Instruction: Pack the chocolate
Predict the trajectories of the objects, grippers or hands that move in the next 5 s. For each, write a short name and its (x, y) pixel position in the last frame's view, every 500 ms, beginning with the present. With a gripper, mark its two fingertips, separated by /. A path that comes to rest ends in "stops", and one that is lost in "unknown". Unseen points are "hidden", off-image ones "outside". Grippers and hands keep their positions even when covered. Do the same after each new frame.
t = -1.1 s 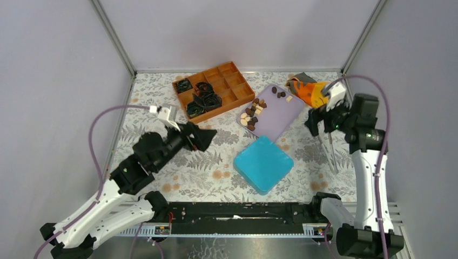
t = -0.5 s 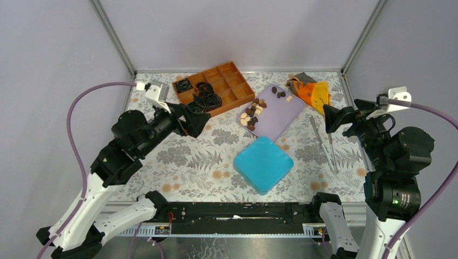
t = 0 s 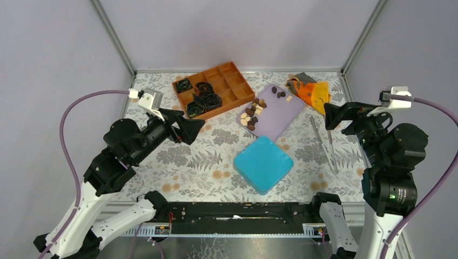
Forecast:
robot's left gripper: (185, 112)/(204, 119) (186, 115)/(205, 122) (186, 117)/(205, 124) (190, 121)/(208, 129) (196, 128)/(212, 136) (195, 128)/(211, 137) (194, 128)/(210, 137) stops
robot's right gripper: (327, 102)/(354, 101) (325, 103)/(351, 102) (323, 104)/(349, 102) (321, 104)/(347, 103) (307, 114)/(329, 108) stops

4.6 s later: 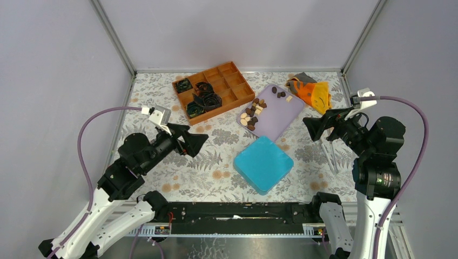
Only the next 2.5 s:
robot's right gripper: (305, 117)/(326, 110) (305, 117)/(326, 110) (309, 111)/(331, 106) (307, 112)/(328, 106) (310, 109)/(332, 103) unknown

